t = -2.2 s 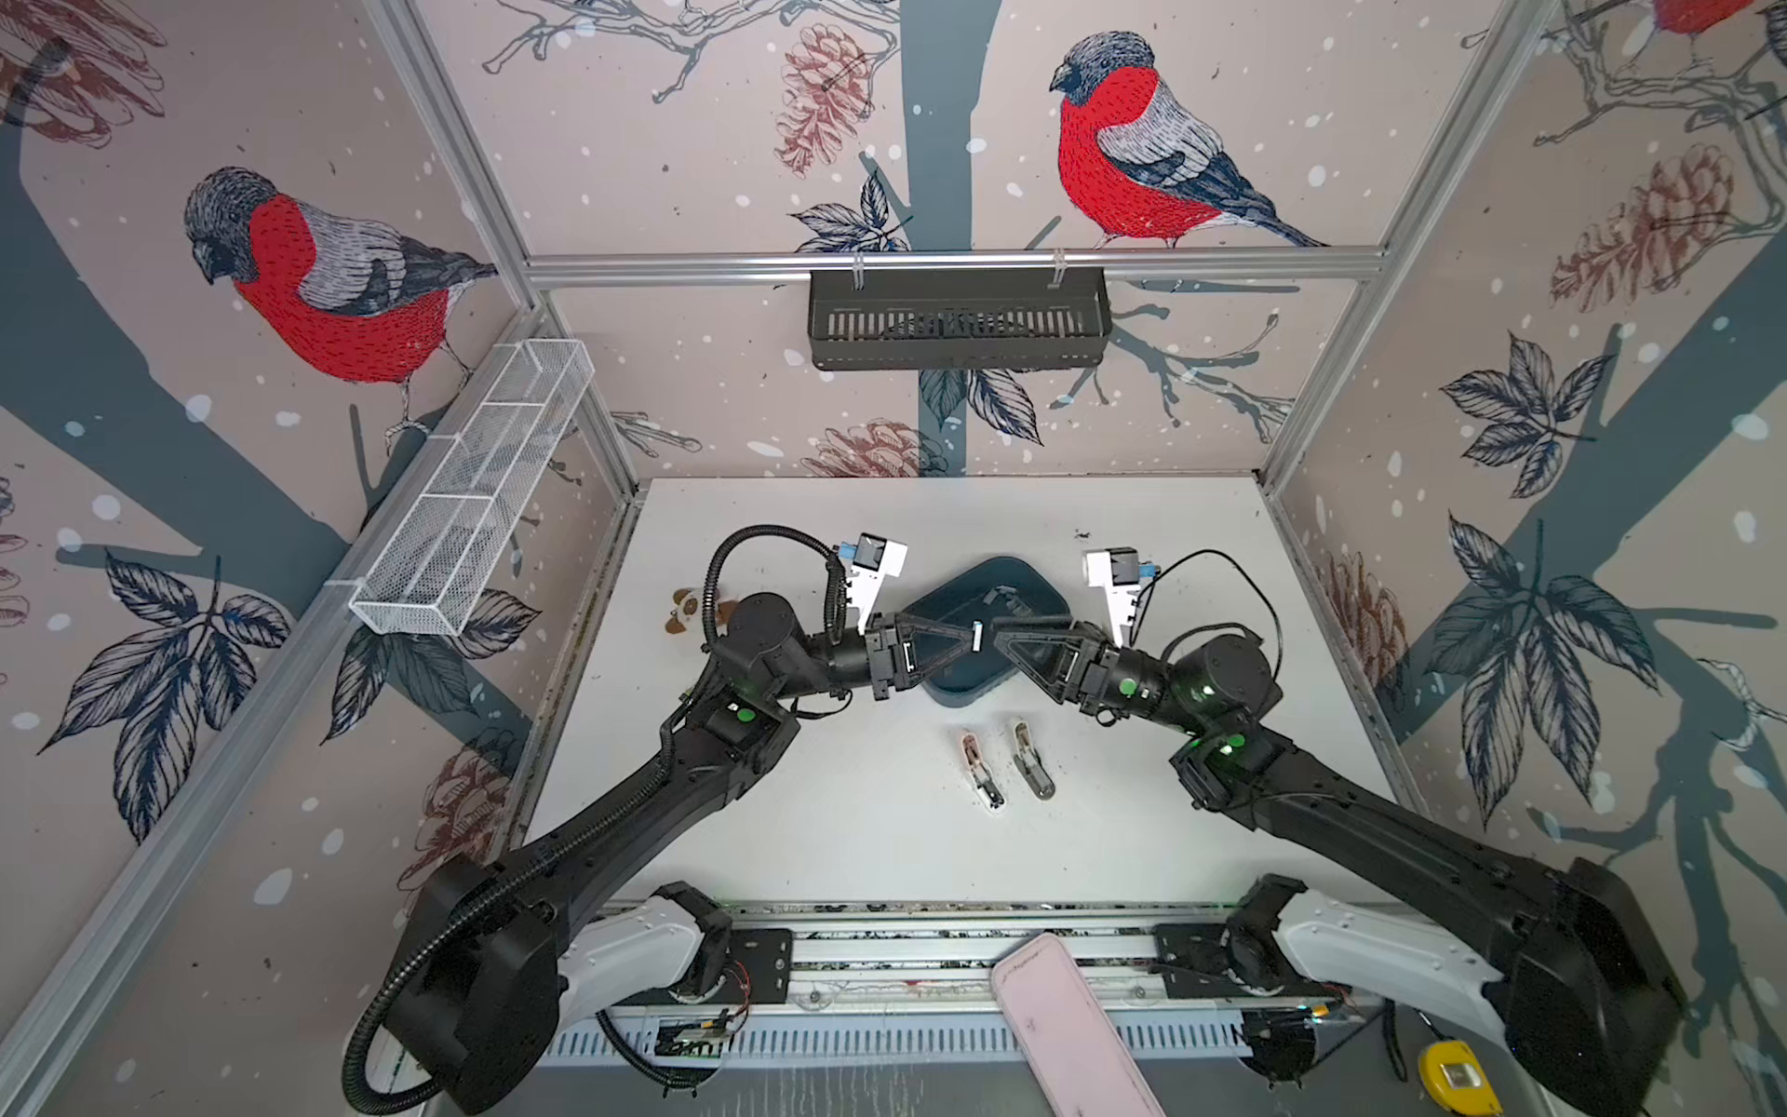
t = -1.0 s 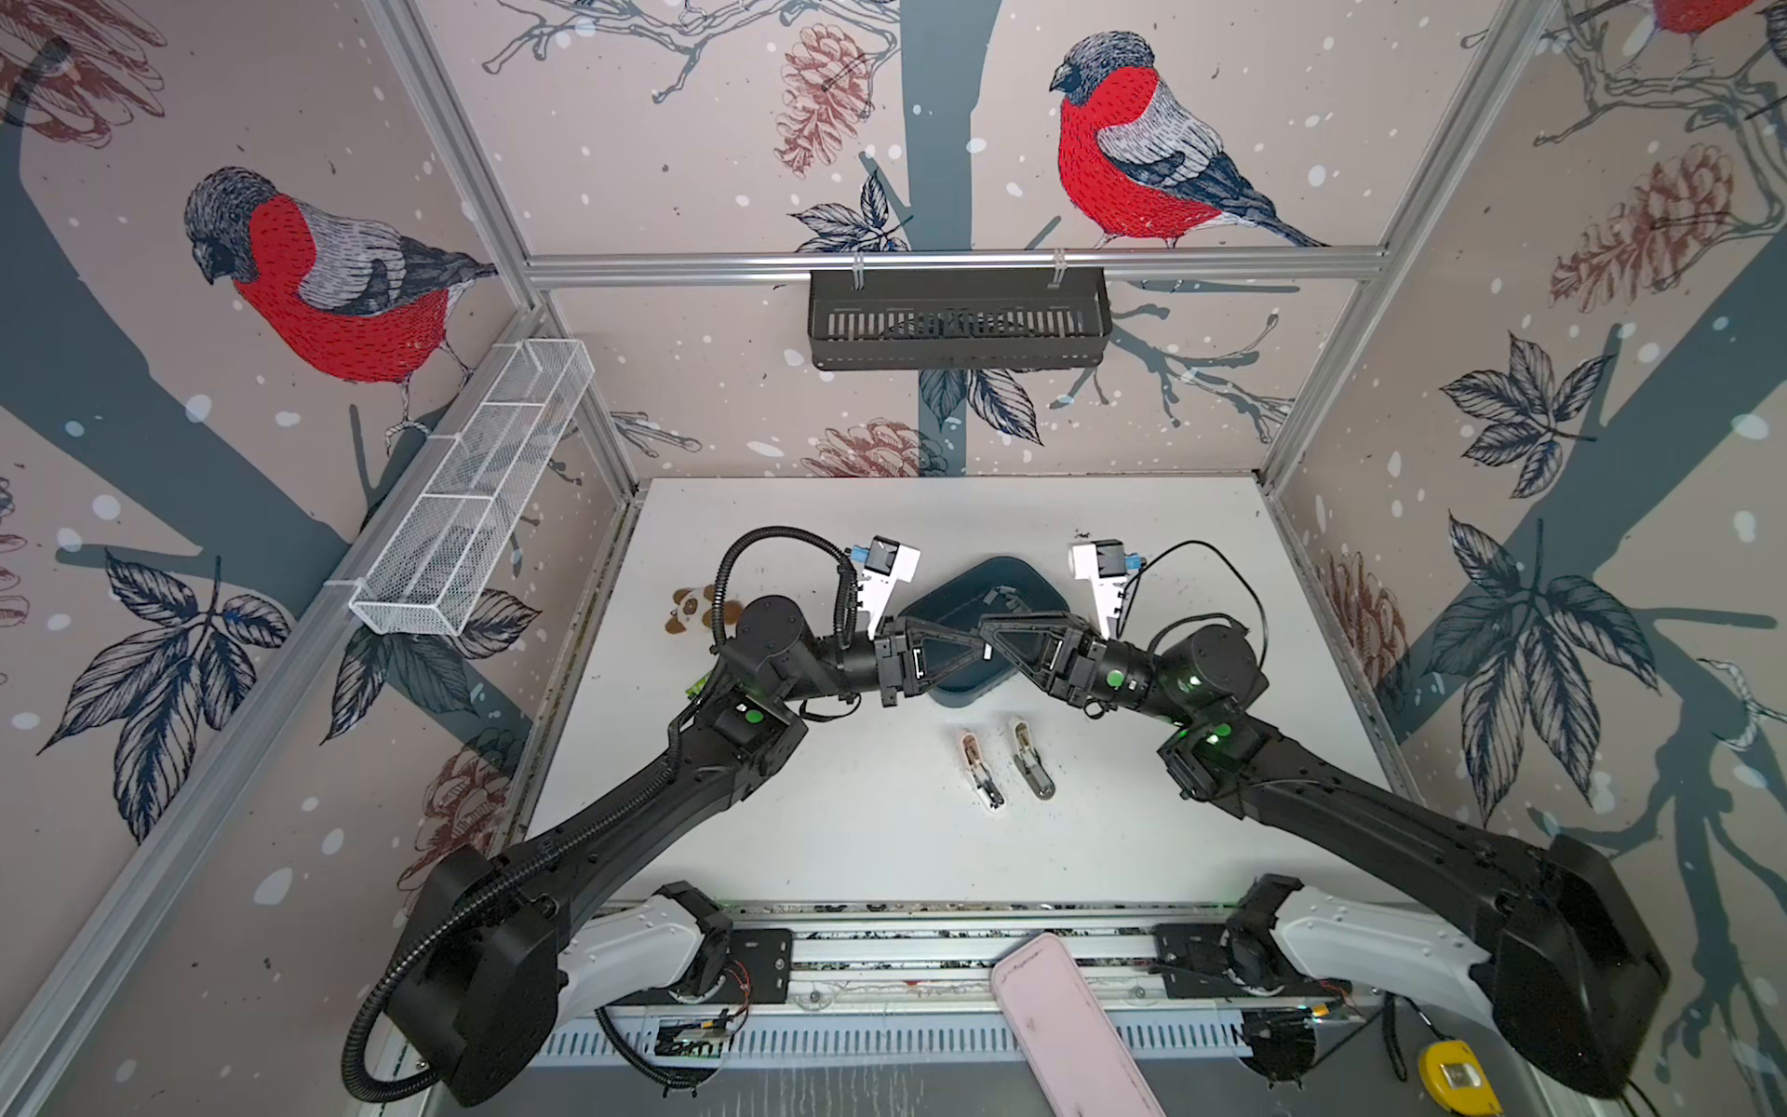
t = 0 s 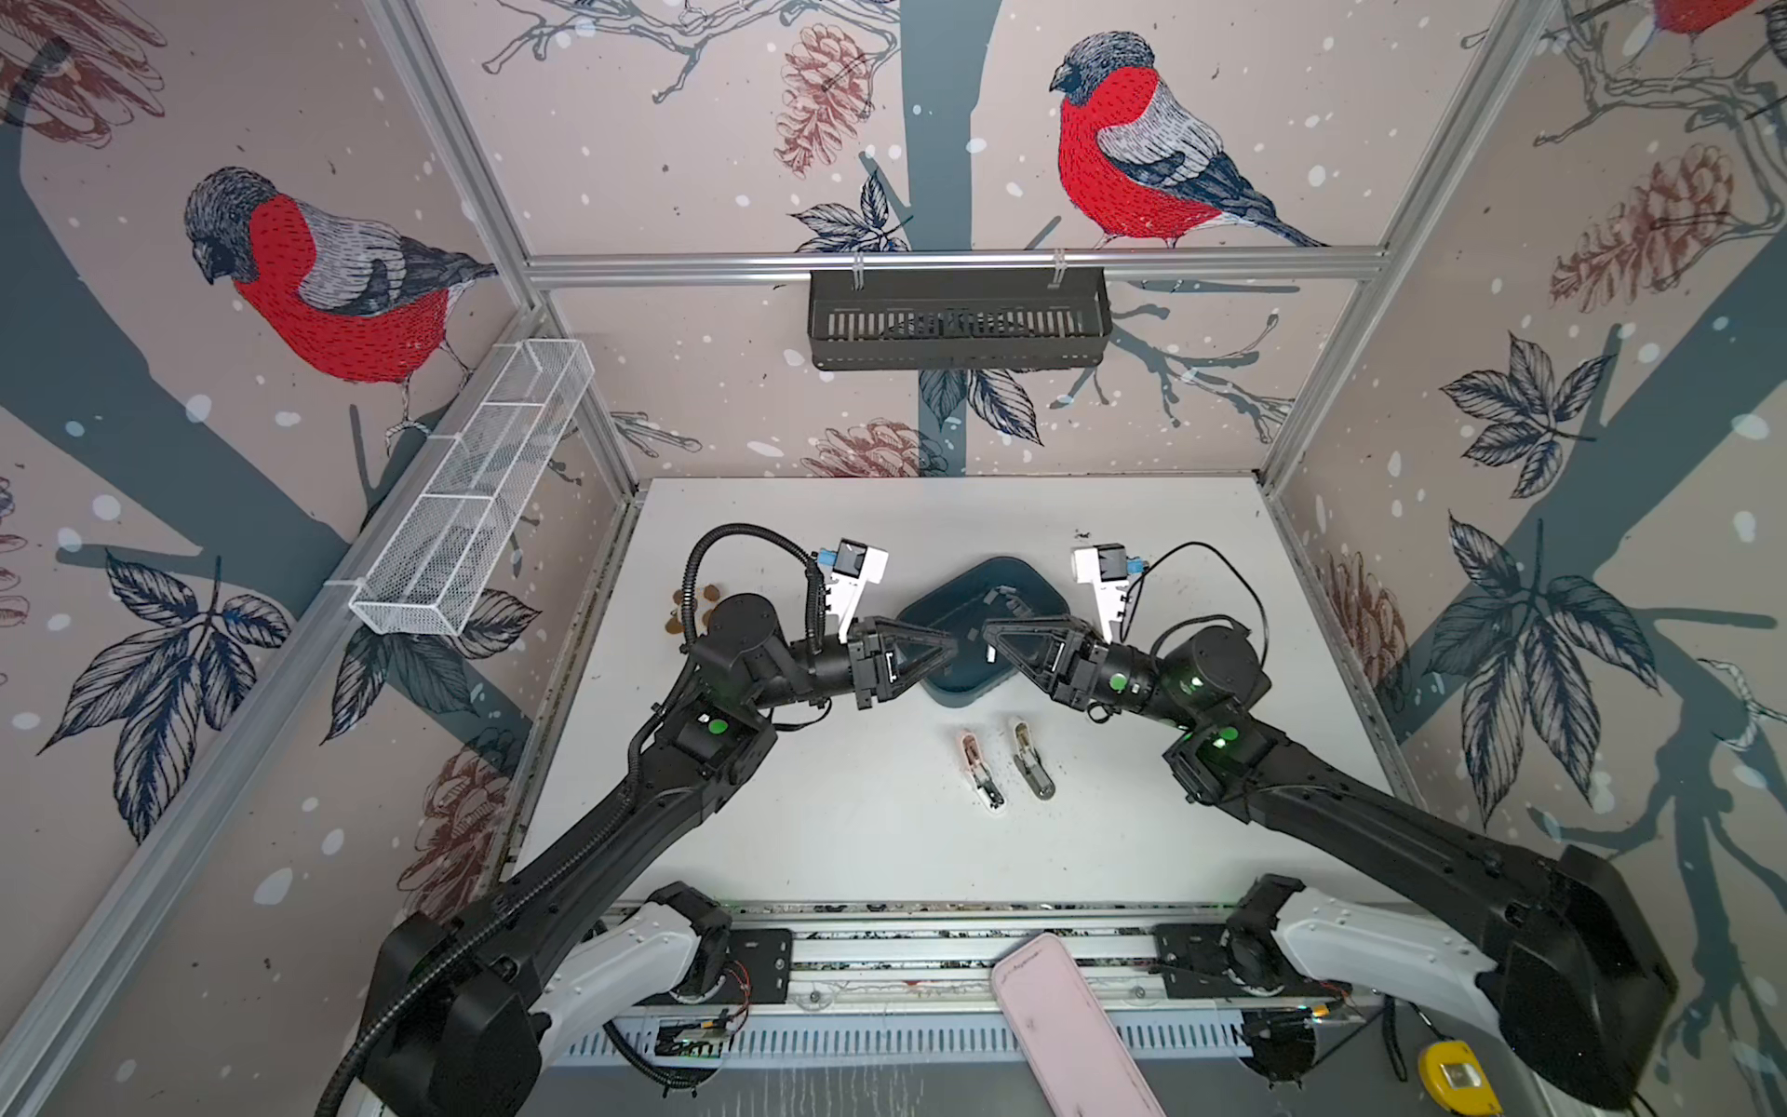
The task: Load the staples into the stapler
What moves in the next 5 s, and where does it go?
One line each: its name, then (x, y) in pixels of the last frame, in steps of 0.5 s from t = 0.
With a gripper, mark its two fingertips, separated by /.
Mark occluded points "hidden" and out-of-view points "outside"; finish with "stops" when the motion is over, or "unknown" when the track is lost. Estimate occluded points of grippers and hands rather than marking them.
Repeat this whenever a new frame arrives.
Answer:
staple strip: (988, 645) (963, 715) (974, 765) (969, 796) (969, 793) (969, 793) hidden hidden hidden hidden hidden
left gripper: (955, 639)/(958, 651) (891, 684)/(927, 726) (880, 707)/(919, 751) (880, 707)/(919, 751) (899, 732)/(936, 760) (939, 780)/(954, 795) (968, 782)/(976, 802) stops
right gripper: (983, 628)/(986, 639) (961, 704)/(963, 712) (974, 737)/(977, 751) (980, 760)/(983, 782) (987, 774)/(988, 789) (1004, 807)/(1001, 818) (1014, 805)/(1009, 817) (1029, 795)/(1026, 809) stops

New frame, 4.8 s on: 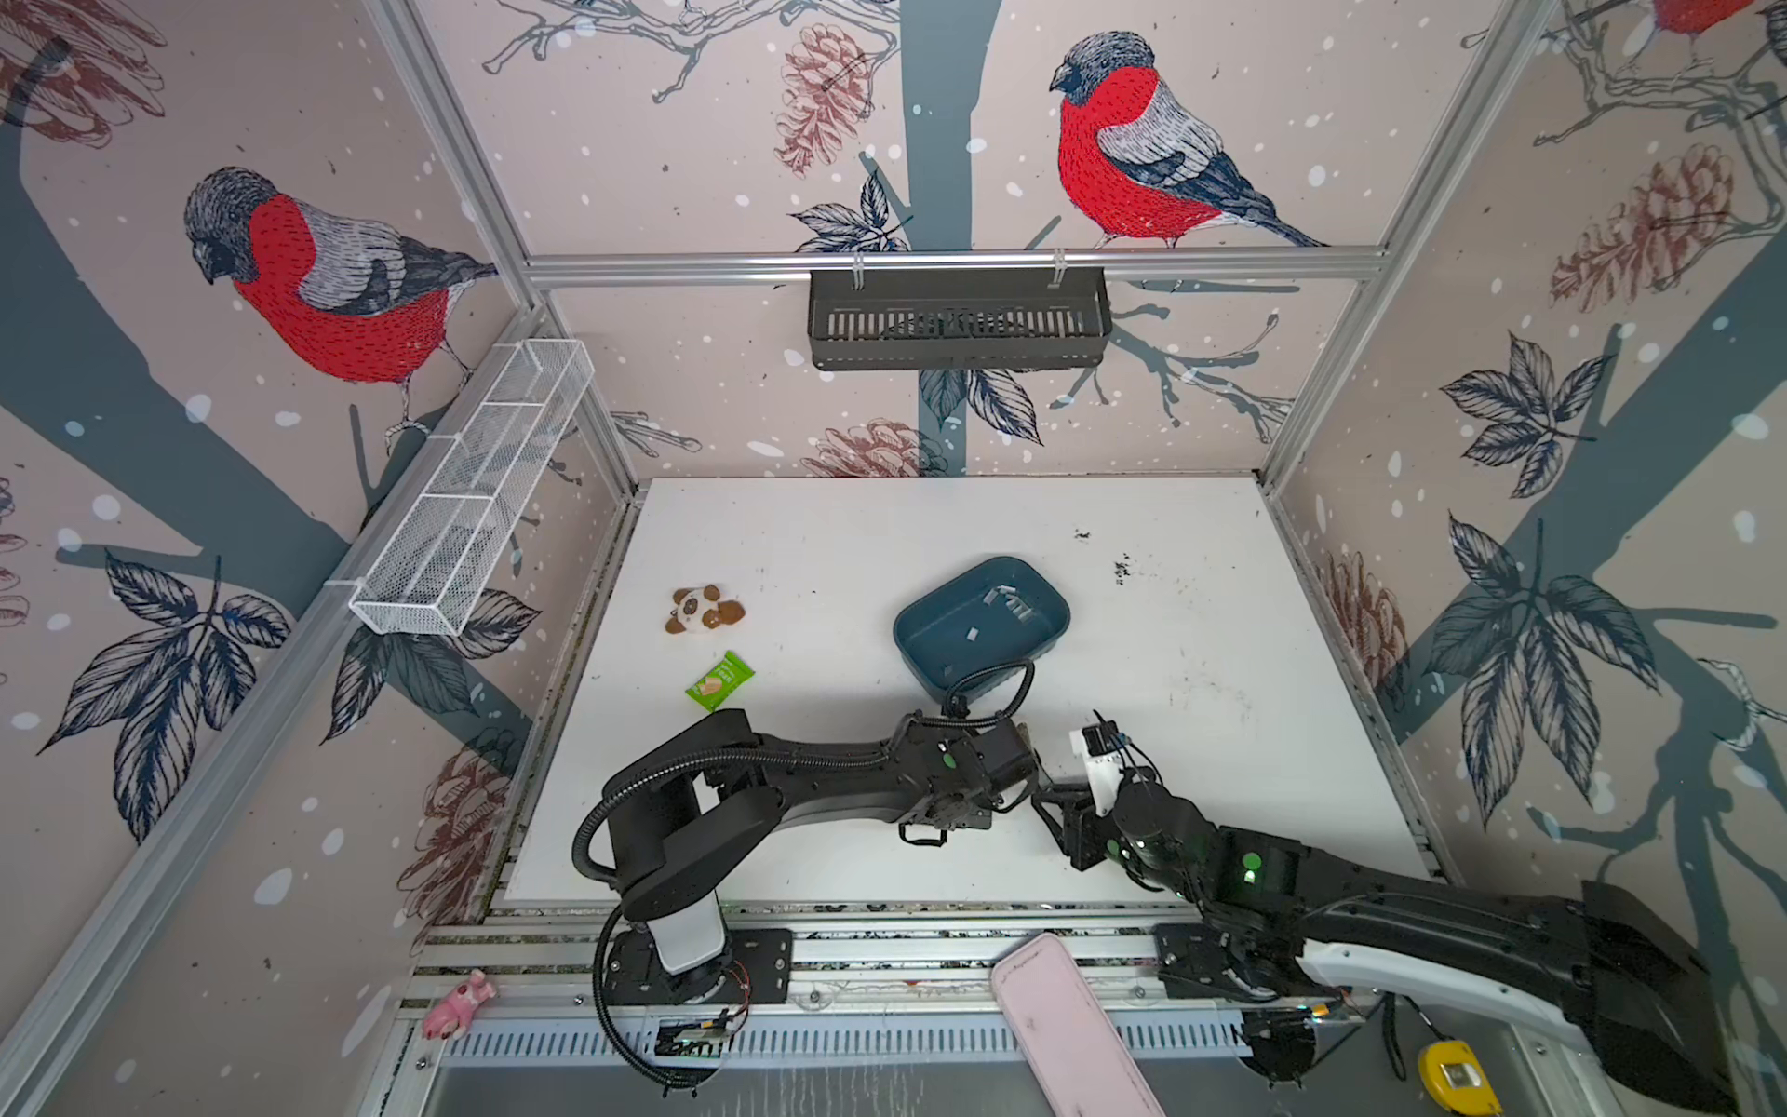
staple strip: hidden hidden (935, 729) (967, 678) (983, 670) (985, 670) (986, 670) (986, 670) (986, 673) (986, 675) (982, 695)
left gripper: (972, 790)/(977, 796) (963, 779)/(969, 785) (933, 720)/(938, 729) (962, 675)/(964, 686) (980, 667)/(980, 679) (982, 667)/(982, 679) (983, 667)/(983, 679) (983, 667)/(983, 679) (979, 666)/(980, 678) (969, 663)/(971, 675) (936, 668)/(957, 687)
right gripper: (1033, 790)/(1030, 804) (1036, 774)/(1028, 785) (1016, 720)/(1002, 734) (1004, 675)/(1000, 692) (994, 659)/(999, 678) (990, 653)/(995, 672) (984, 651)/(990, 669) (981, 651)/(986, 665) (980, 657)/(986, 666) (982, 660)/(986, 669) (980, 681)/(982, 691)

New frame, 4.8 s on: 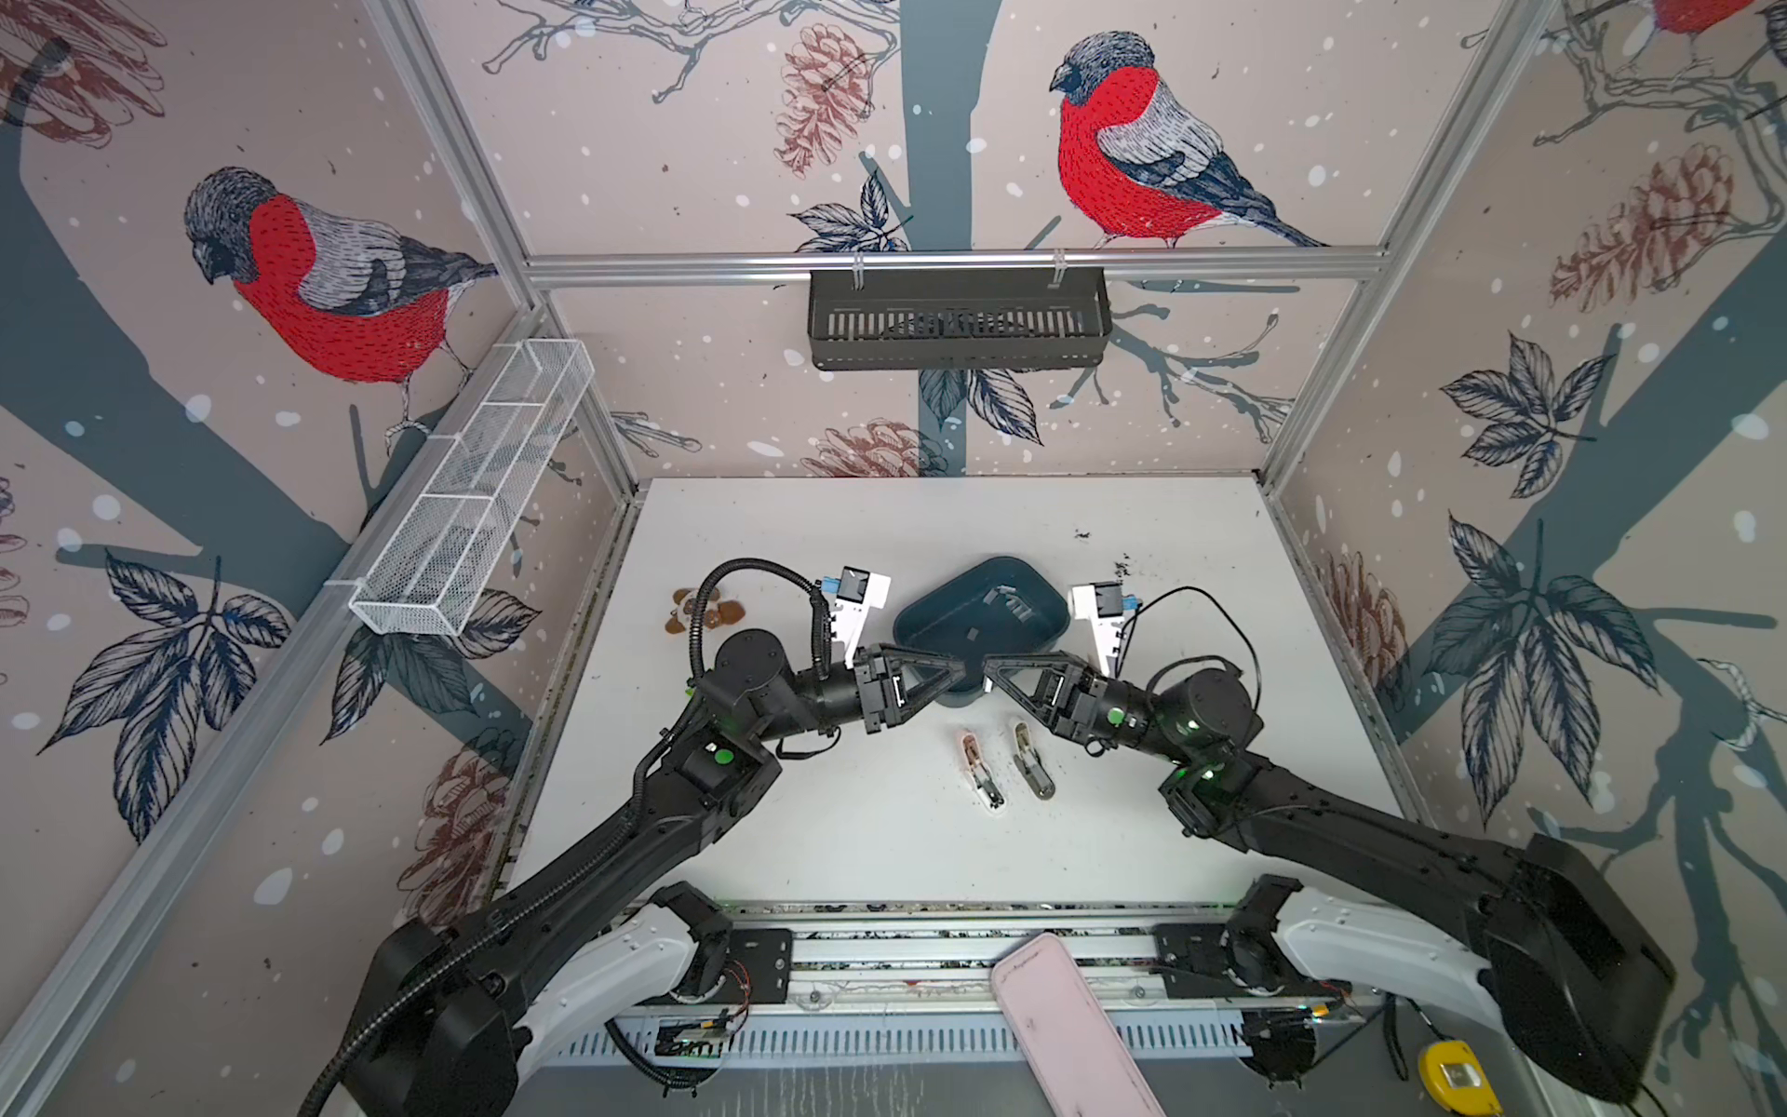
staple strip: (986, 676) (977, 718) (988, 765) (980, 785) hidden hidden hidden hidden hidden hidden hidden
left gripper: (963, 662)/(966, 673) (905, 676)/(947, 704) (877, 695)/(924, 737) stops
right gripper: (983, 662)/(986, 670) (977, 704)/(977, 715) (991, 751)/(988, 760) (983, 774)/(977, 782) (982, 783)/(974, 793) stops

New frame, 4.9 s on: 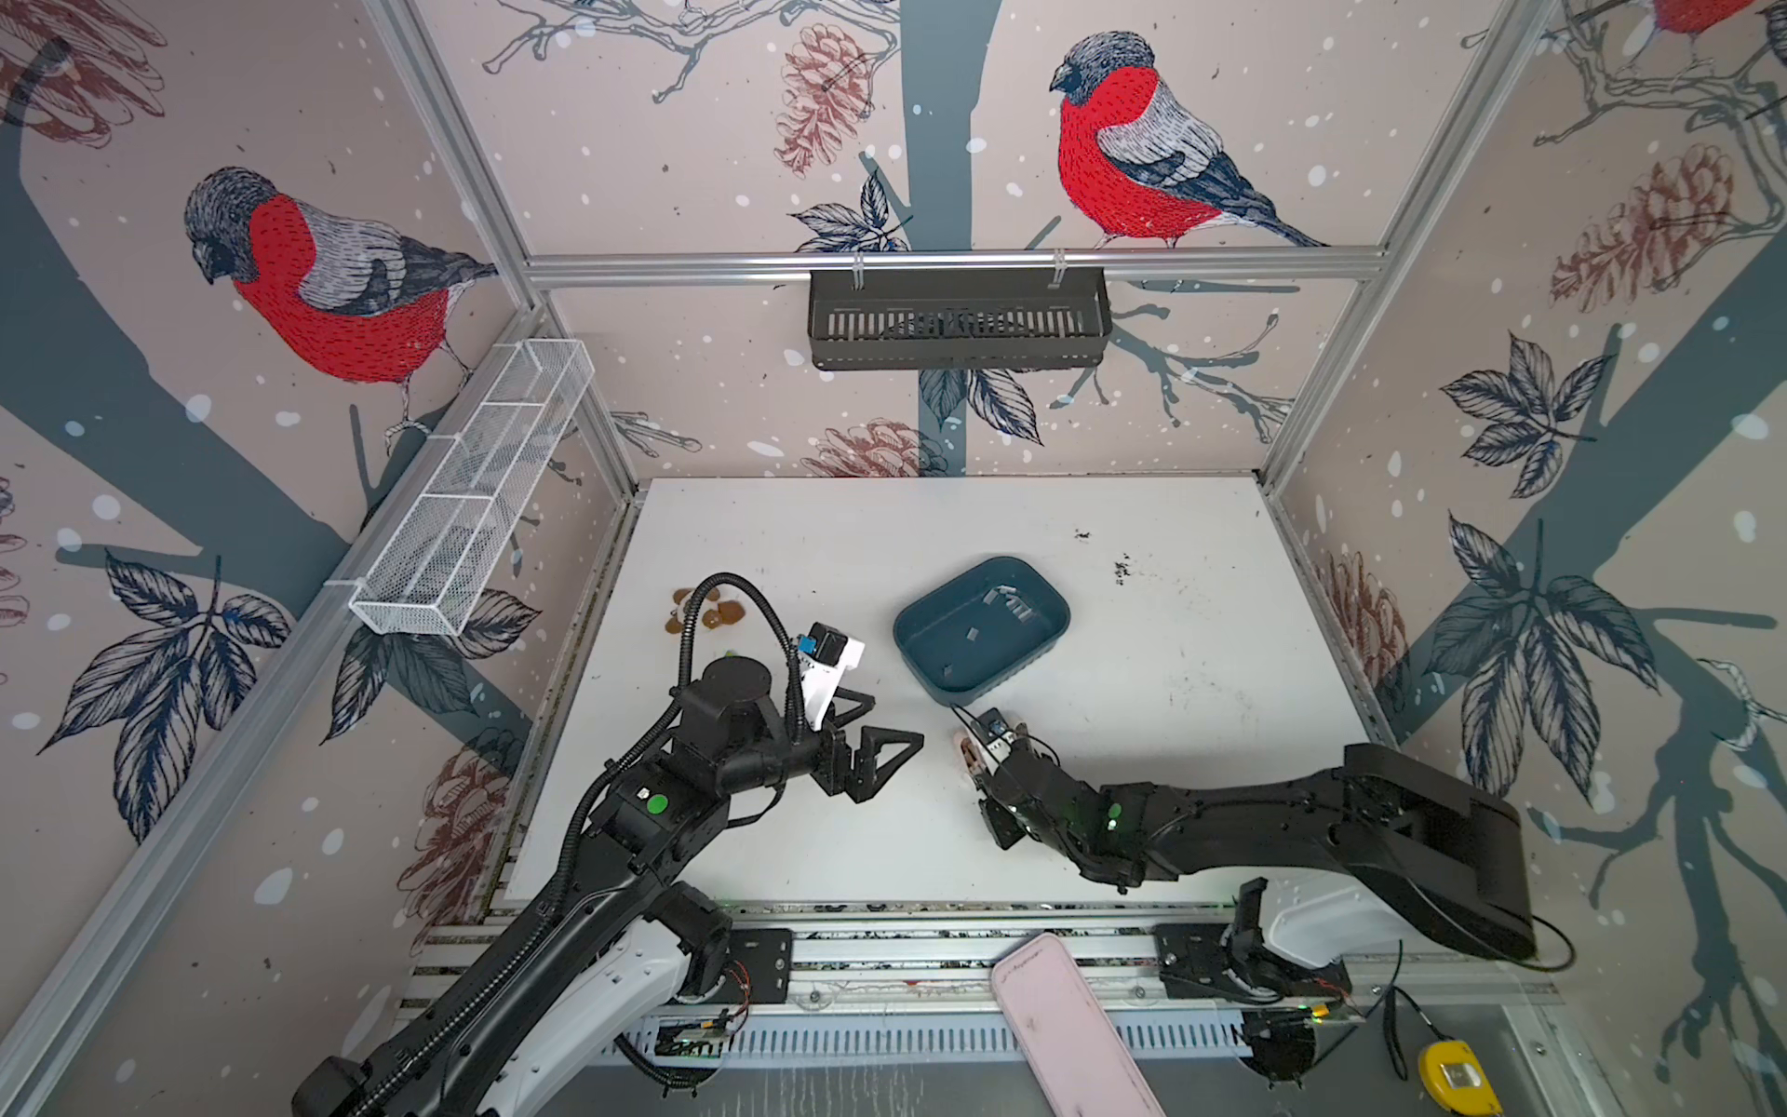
left gripper: (874, 698)/(924, 737) (874, 698)/(924, 737) (874, 698)/(924, 737) (874, 698)/(924, 737) (874, 698)/(924, 736) (874, 698)/(924, 734) (916, 720)/(952, 734) (947, 734)/(969, 743) (963, 748)/(980, 760) stops
right gripper: (986, 790)/(977, 801) (981, 788)/(975, 799) (983, 786)/(978, 799) (988, 785)/(982, 799) (993, 776)/(989, 790) (1000, 765)/(997, 779) (1002, 762)/(1000, 774) (1002, 774)/(997, 785) stops

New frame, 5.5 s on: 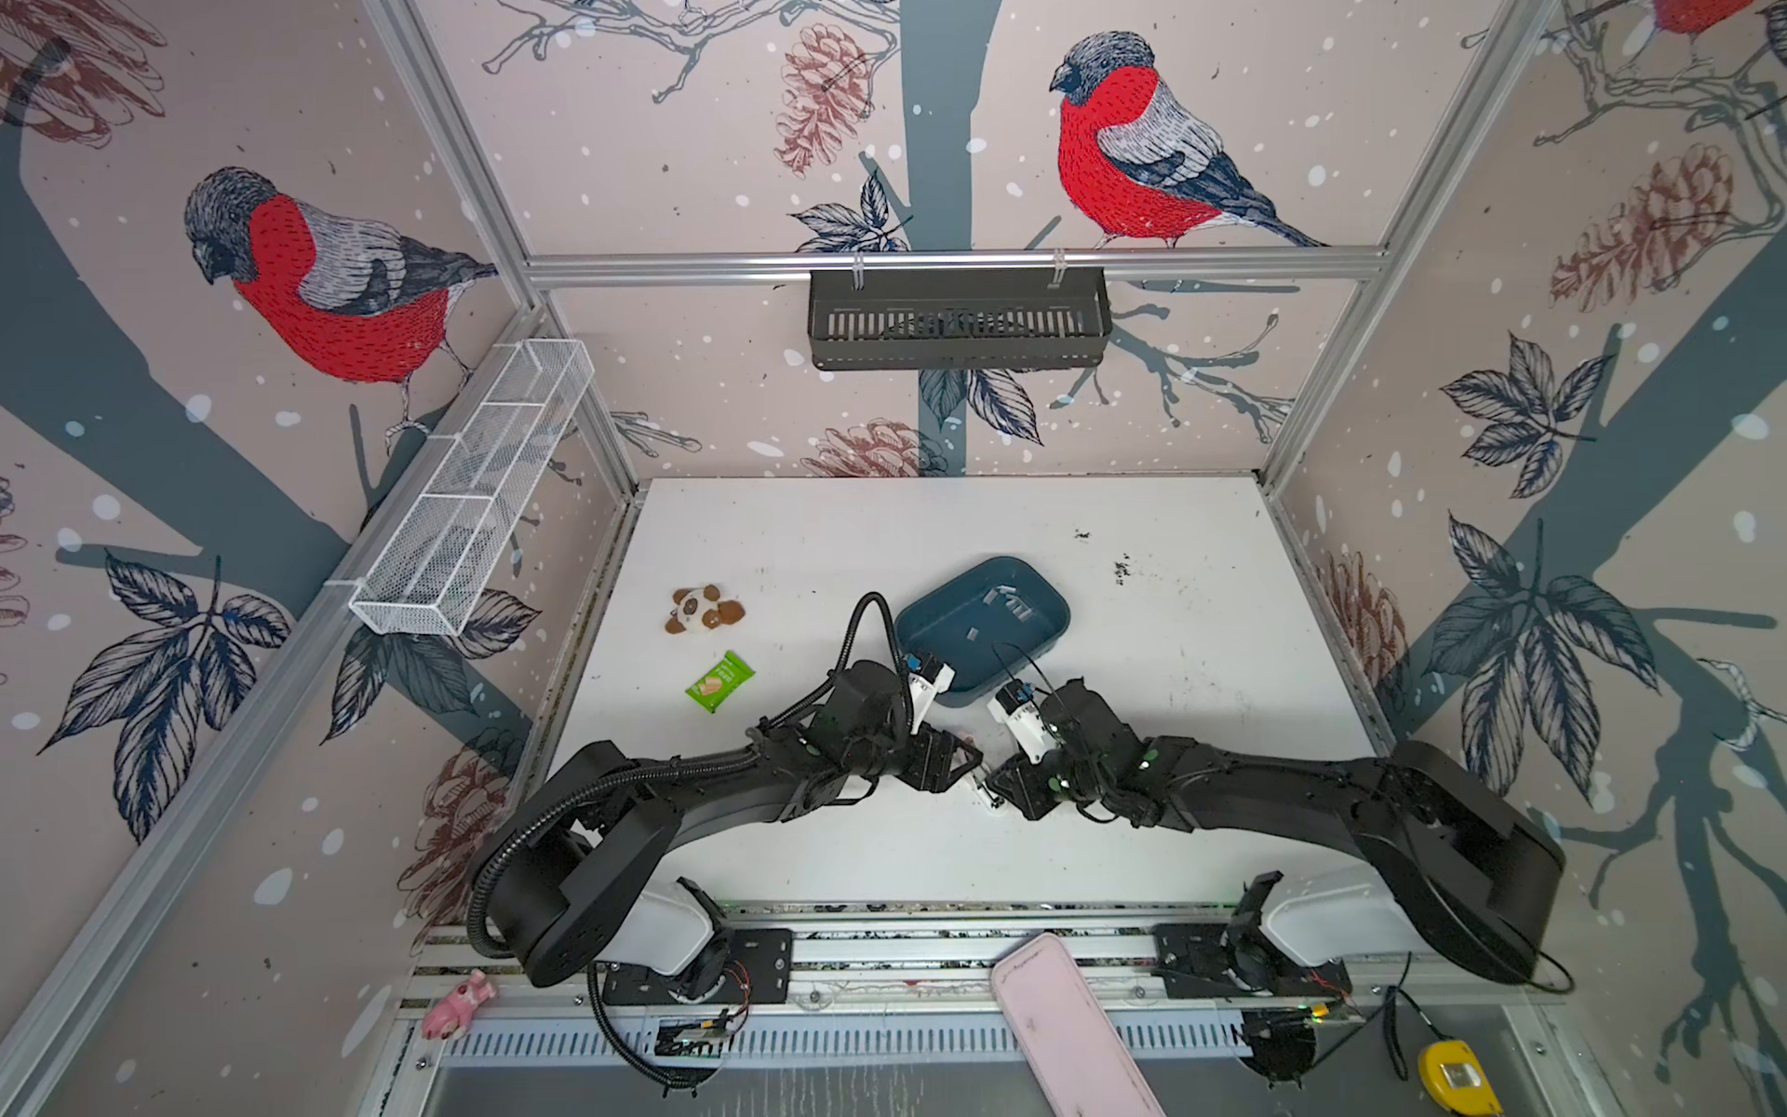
left gripper: (969, 746)/(983, 760) (969, 746)/(983, 760) (969, 746)/(983, 760) (970, 743)/(986, 758) (965, 735)/(985, 752) (948, 723)/(970, 739) (931, 712)/(955, 726) (910, 719)/(934, 734) (889, 732)/(912, 748) (883, 737)/(905, 753) (891, 749)/(911, 766)
right gripper: (991, 774)/(986, 785) (991, 779)/(986, 790) (988, 777)/(983, 788) (991, 771)/(985, 782) (989, 768)/(984, 779) (978, 769)/(972, 779) (966, 771)/(960, 779) (938, 780)/(932, 789) (905, 791)/(900, 802) (904, 799)/(899, 810) (928, 799)/(923, 810)

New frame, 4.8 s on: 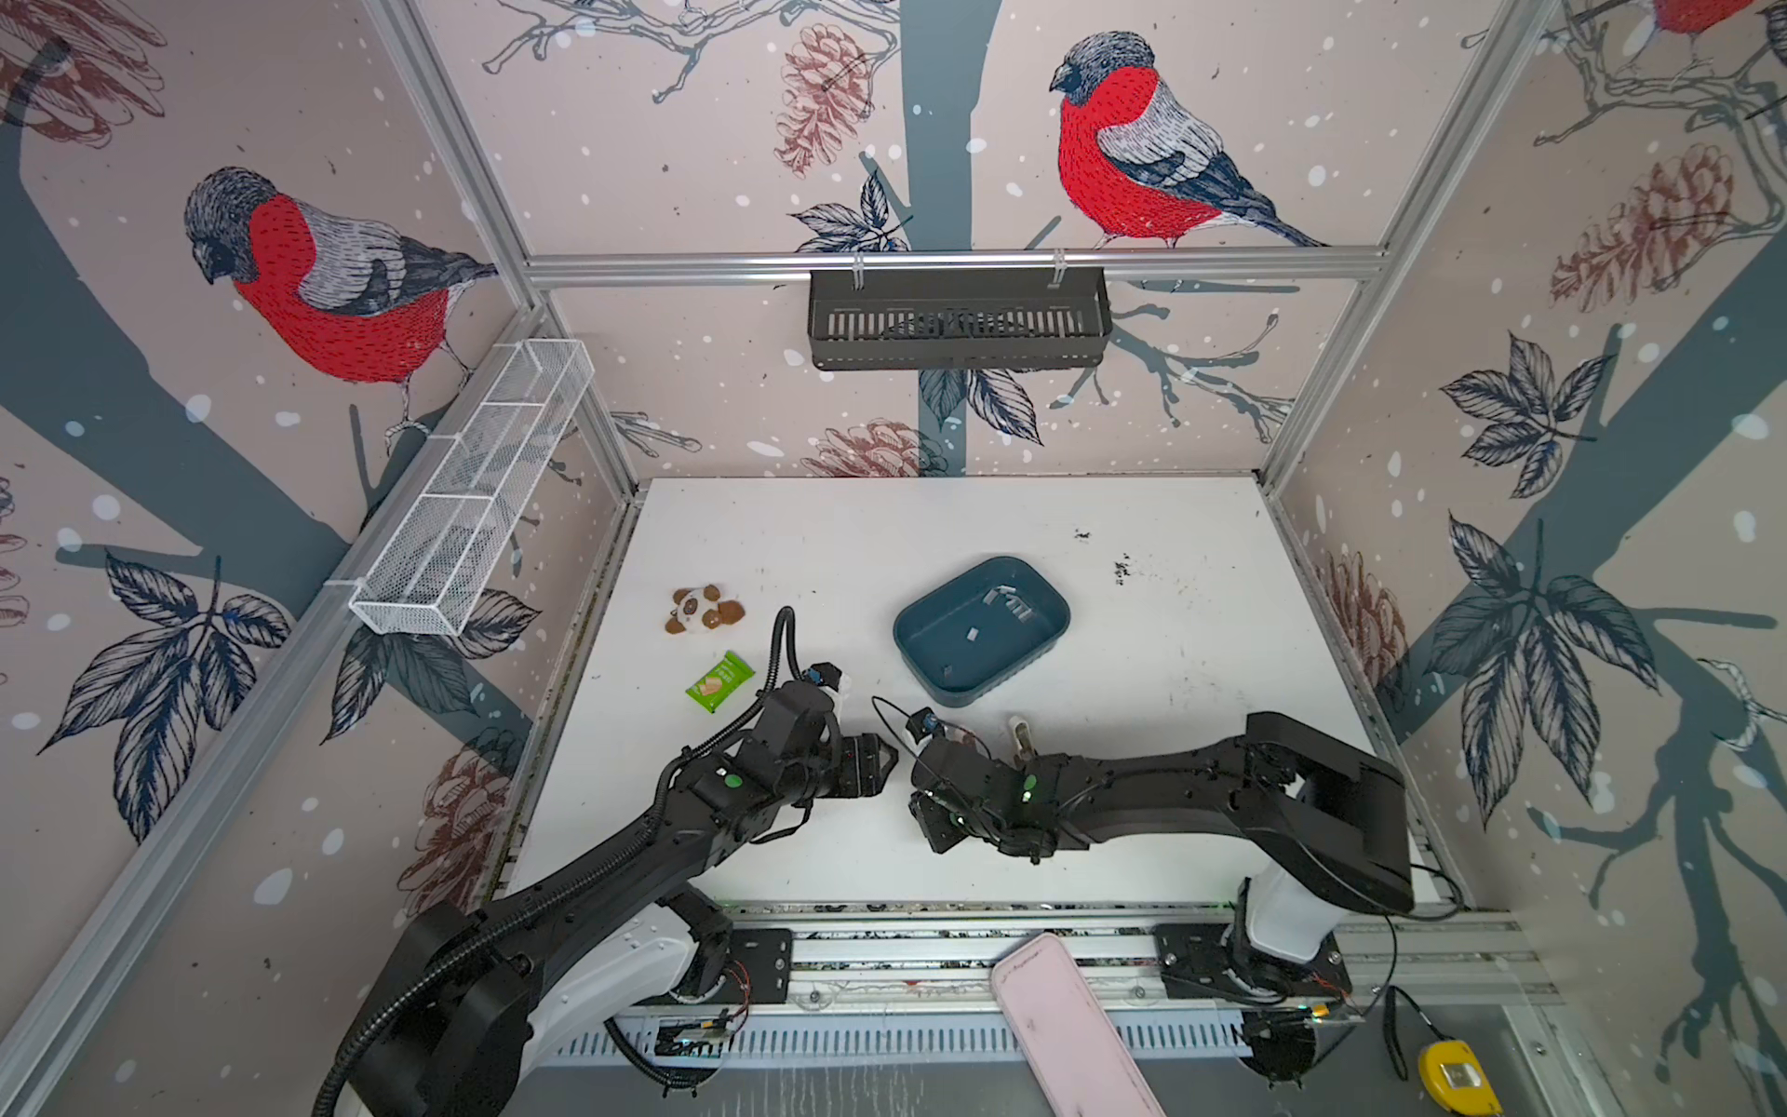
left gripper: (880, 740)/(902, 757) (907, 762)/(924, 779) (930, 764)/(943, 783) (952, 765)/(961, 787) (961, 761)/(966, 783) (961, 758)/(967, 777) (965, 763)/(970, 781) (966, 765)/(972, 782) (968, 765)/(974, 780) (969, 765)/(974, 779) (949, 750)/(954, 767)
right gripper: (916, 799)/(910, 810) (947, 799)/(941, 810) (979, 791)/(974, 802) (1012, 783)/(1006, 794) (1023, 779)/(1017, 790) (1025, 780)/(1019, 791) (1027, 783)/(1021, 794) (1030, 785)/(1025, 796) (1030, 785)/(1025, 796) (1032, 785)/(1026, 796) (1021, 768)/(1016, 779)

